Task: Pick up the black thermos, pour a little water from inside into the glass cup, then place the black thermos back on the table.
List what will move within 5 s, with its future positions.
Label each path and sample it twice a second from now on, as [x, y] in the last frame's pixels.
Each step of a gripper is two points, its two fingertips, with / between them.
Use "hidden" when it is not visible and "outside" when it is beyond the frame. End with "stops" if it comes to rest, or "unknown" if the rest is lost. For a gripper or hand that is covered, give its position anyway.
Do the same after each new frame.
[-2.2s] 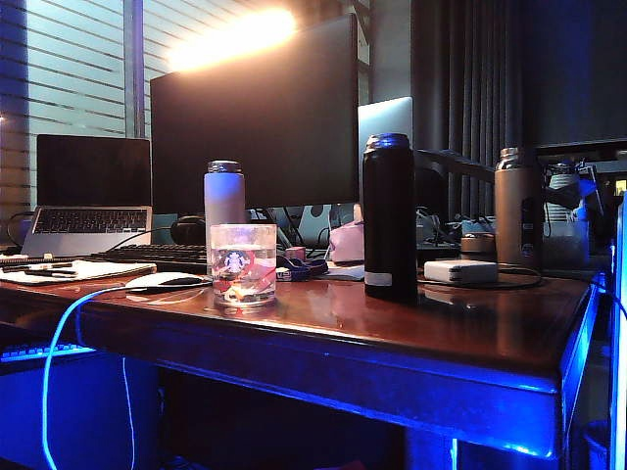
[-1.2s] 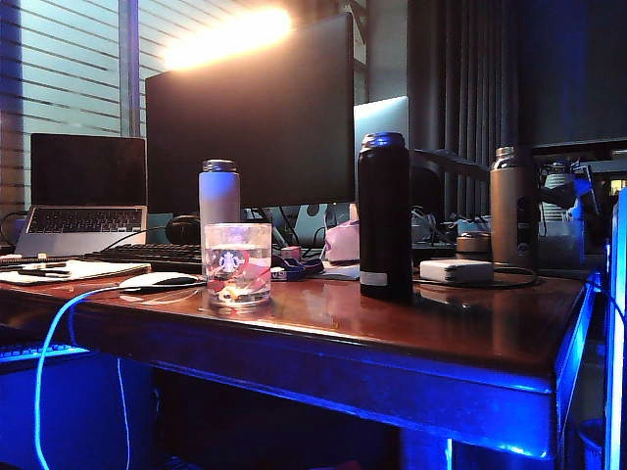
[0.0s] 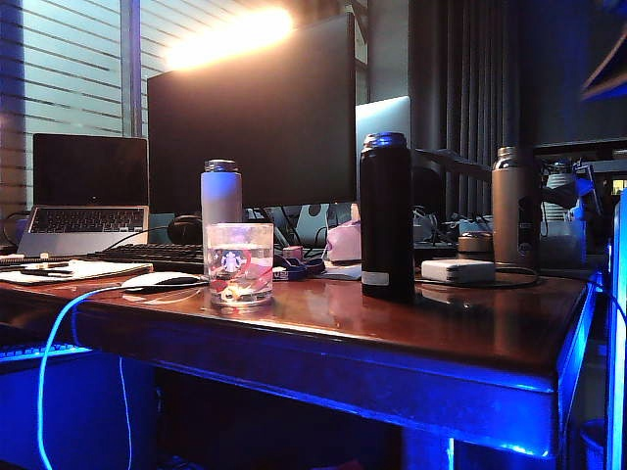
robot's right gripper: [593, 86]/[594, 86] [529, 55]/[529, 55] [485, 134]/[485, 134] [405, 169]/[460, 171] [362, 169]/[426, 167] [351, 200]/[416, 200] [348, 192]/[411, 191] [359, 209]/[423, 206] [365, 204]/[428, 200] [362, 211]/[424, 207] [366, 214]/[427, 210]

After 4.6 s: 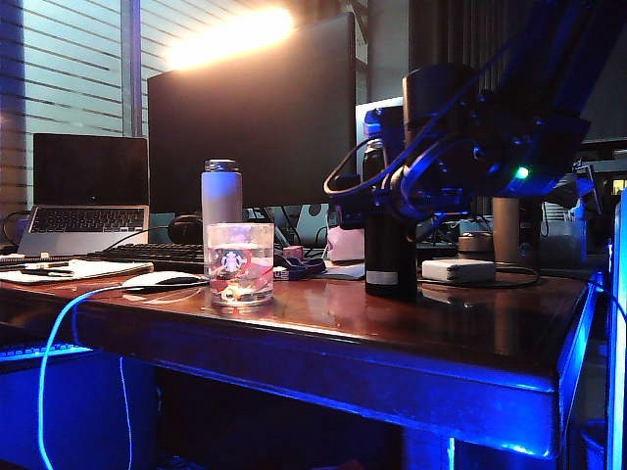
black thermos: [391, 217] [391, 217] [392, 217] [395, 215] [390, 199] [357, 187] [337, 189] [329, 203] [323, 213] stops
robot's right gripper: [359, 210]/[421, 205] [367, 219]/[428, 214] [367, 214]/[426, 210] [373, 213]/[418, 210] [366, 198]/[411, 192] [319, 193]/[365, 185] [317, 182]/[360, 169] [304, 206]/[343, 186] [300, 221]/[335, 194] [300, 218]/[332, 189] [304, 225]/[329, 190]

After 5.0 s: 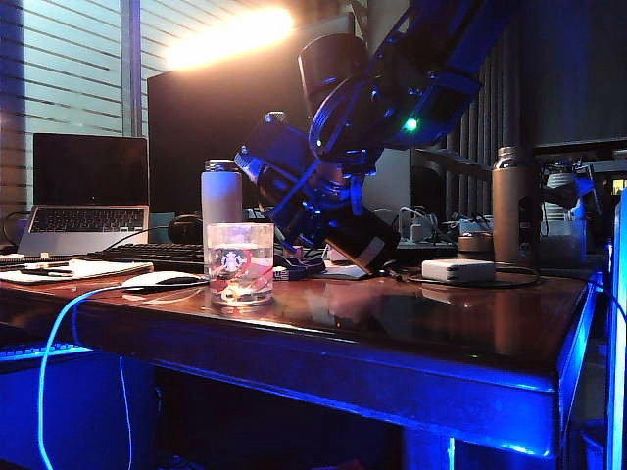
black thermos: [320, 213] [321, 211] [321, 212] [321, 208] [320, 194] [317, 192] stops
robot's right gripper: [304, 225]/[329, 190] [308, 227]/[326, 188] [313, 234]/[323, 192] [314, 226]/[320, 183] [315, 213]/[317, 168] [312, 213]/[309, 168] [313, 198]/[310, 154] [320, 203]/[318, 159] [321, 204]/[318, 160] [321, 205]/[318, 161] [312, 205]/[317, 161]

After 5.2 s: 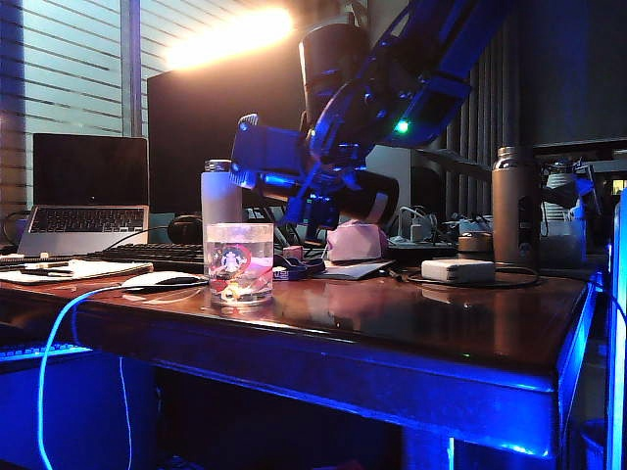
black thermos: [317, 189] [326, 189] [338, 165] [366, 107] [385, 133] [398, 159] [407, 182] [407, 195] [407, 208] [405, 213] [405, 213]
robot's right gripper: [308, 206]/[318, 163] [314, 202]/[337, 165] [329, 182]/[359, 149] [354, 119]/[391, 87] [361, 146]/[402, 124] [363, 165]/[409, 157] [377, 186]/[424, 183] [379, 191]/[427, 189] [373, 206]/[421, 203] [365, 208]/[428, 205] [371, 162]/[436, 161]

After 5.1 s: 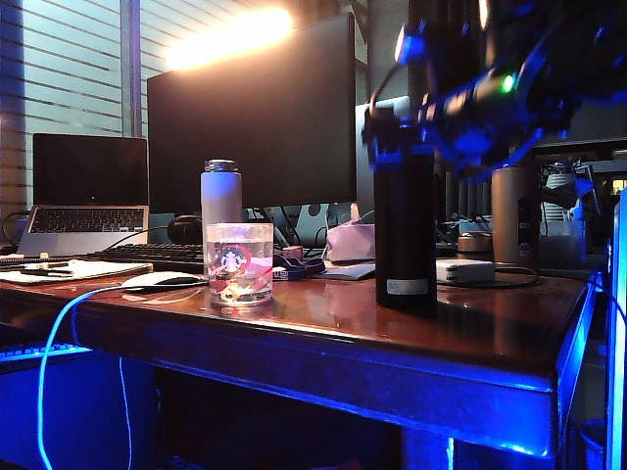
robot's right gripper: [372, 148]/[438, 148] [376, 81]/[442, 86] outside outside outside outside outside stops

